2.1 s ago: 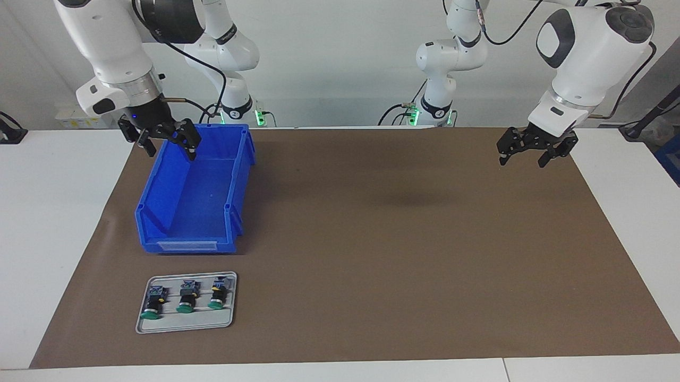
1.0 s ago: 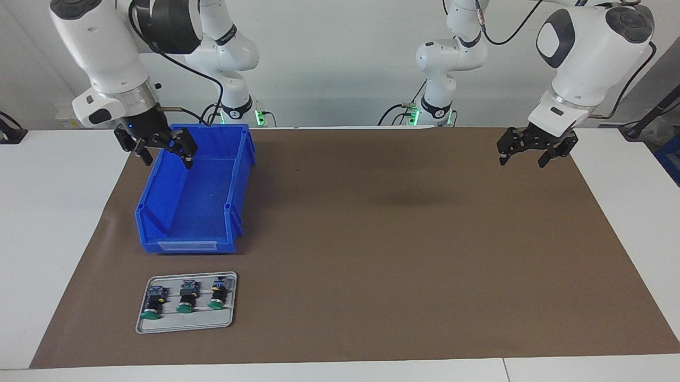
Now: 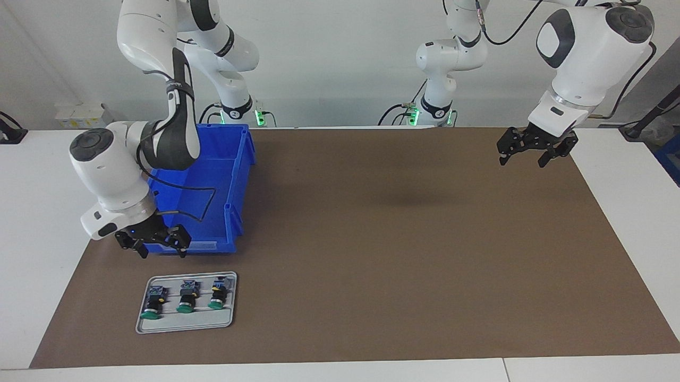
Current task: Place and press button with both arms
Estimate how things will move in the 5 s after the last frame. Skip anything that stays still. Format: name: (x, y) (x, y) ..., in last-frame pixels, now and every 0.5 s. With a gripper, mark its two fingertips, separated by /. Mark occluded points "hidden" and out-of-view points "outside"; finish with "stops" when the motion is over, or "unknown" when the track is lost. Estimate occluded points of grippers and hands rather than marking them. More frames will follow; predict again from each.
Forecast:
green-capped push button: (187, 296) (187, 296) (187, 296) (187, 296) (188, 297) (209, 282) (258, 258) (319, 234) (363, 218) (374, 218) (379, 215)
robot's right gripper: (147, 255)/(183, 255) (158, 275)/(191, 273) (165, 288)/(196, 286) (173, 291)/(197, 289) (182, 293)/(196, 292) (205, 273)/(219, 275) (276, 242)/(287, 248) (333, 216)/(337, 226) (373, 213)/(375, 224) (383, 214)/(384, 224) (383, 211)/(385, 221)

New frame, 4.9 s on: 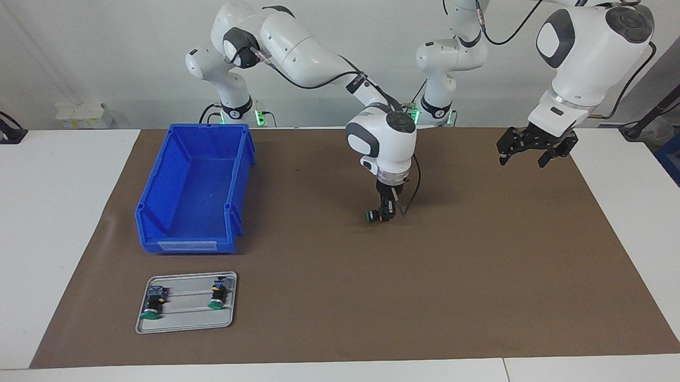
robot's left gripper: (502, 163)/(538, 164) (502, 163)/(538, 164) (502, 163)/(538, 164) (502, 163)/(538, 164) (500, 163)/(536, 164) (499, 163)/(535, 163) (482, 167)/(519, 169) (426, 186)/(461, 195) (399, 193)/(423, 214) (382, 192)/(396, 215) (370, 199)/(380, 222)
robot's right gripper: (383, 212)/(385, 221) (384, 204)/(385, 223) (359, 196)/(362, 220) (298, 186)/(304, 209) (225, 171)/(242, 191) (173, 168)/(203, 179) (149, 151)/(186, 158) (150, 152)/(187, 158) (149, 149)/(186, 156) (143, 142)/(181, 148) (152, 141)/(190, 145)

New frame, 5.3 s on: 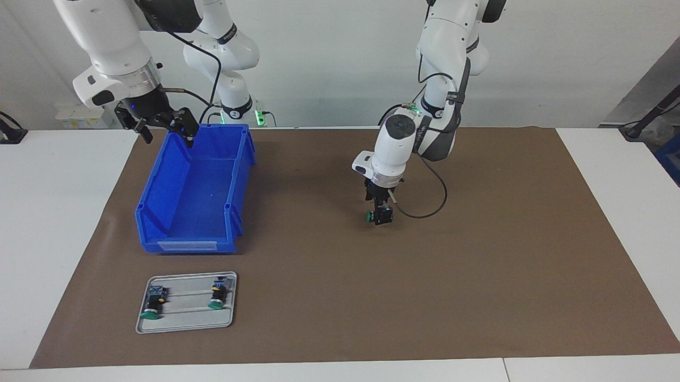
green-capped push button: (379, 215) (379, 215) (379, 215) (379, 215) (376, 215) (380, 218) (388, 217) (395, 215) (393, 212) (392, 207) (393, 201)
robot's left gripper: (368, 200)/(377, 223) (365, 202)/(373, 223) (366, 206)/(373, 223) (368, 210)/(373, 223) (369, 214)/(372, 222) (370, 216)/(374, 224) (377, 222)/(383, 230) (386, 211)/(391, 221) (385, 205)/(390, 215) (385, 198)/(389, 207) (387, 196)/(392, 205)

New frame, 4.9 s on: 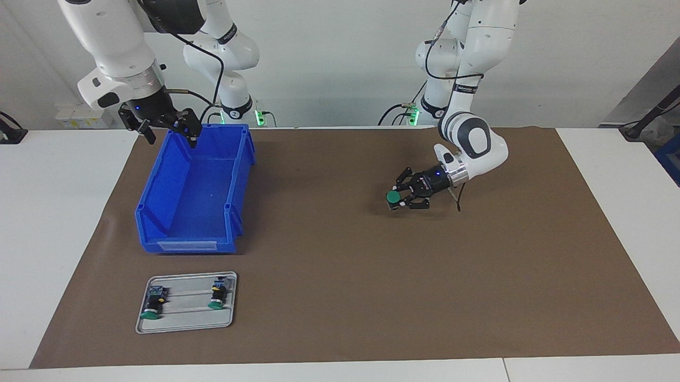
robot's left gripper: (388, 196)/(392, 205) (386, 194)/(390, 203) (383, 191)/(387, 199) (383, 186)/(390, 201) (383, 182)/(393, 202) (384, 180)/(394, 202) (404, 187)/(417, 208) (449, 203)/(469, 227) (472, 203)/(492, 231) (478, 179)/(503, 205) (438, 181)/(469, 191)

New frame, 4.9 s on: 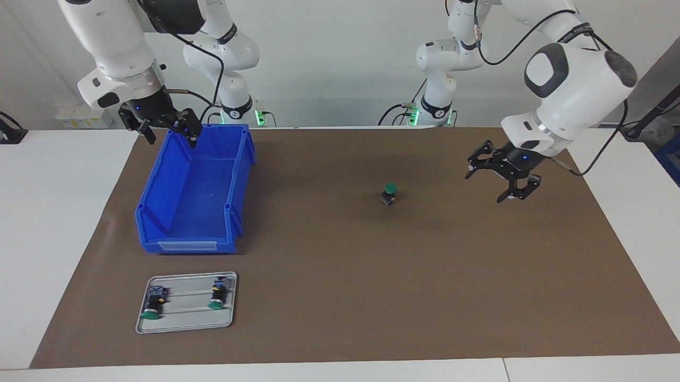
robot's left gripper: (447, 180)/(480, 195) (424, 187)/(434, 188) (397, 185)/(397, 185) (391, 185)/(392, 185) (389, 187)/(389, 187) (389, 188)/(389, 188) (397, 182)/(398, 182) (472, 171)/(472, 171) (508, 163)/(509, 163) (509, 161)/(529, 161) (520, 148)/(556, 147)
robot's right gripper: (155, 142)/(193, 146) (155, 142)/(193, 146) (155, 142)/(193, 146) (155, 142)/(193, 146) (155, 142)/(193, 146) (155, 142)/(193, 146) (155, 140)/(193, 144) (183, 142)/(222, 145) (262, 149)/(296, 154) (326, 168)/(355, 177) (365, 175)/(391, 186)

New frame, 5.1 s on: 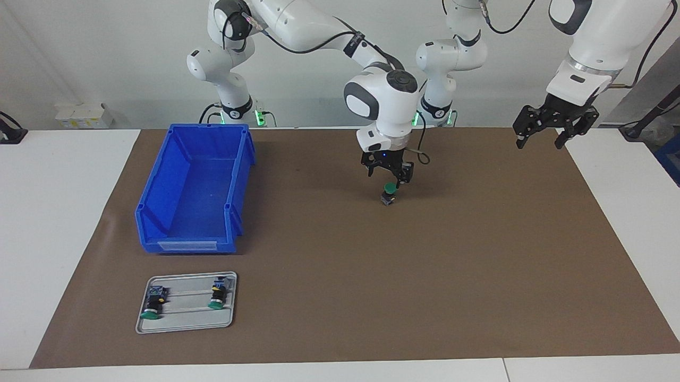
green-capped push button: (389, 194) (389, 194) (389, 194) (389, 194) (389, 194) (370, 193) (311, 187) (242, 185) (211, 192) (186, 211) (193, 223)
robot's right gripper: (370, 176)/(395, 187) (380, 185)/(404, 195) (378, 191)/(399, 200) (379, 194)/(396, 200) (382, 195)/(395, 200) (366, 194)/(379, 200) (306, 186)/(321, 191) (233, 186)/(250, 188) (192, 195)/(209, 195) (181, 217)/(197, 215) (190, 228)/(206, 226)

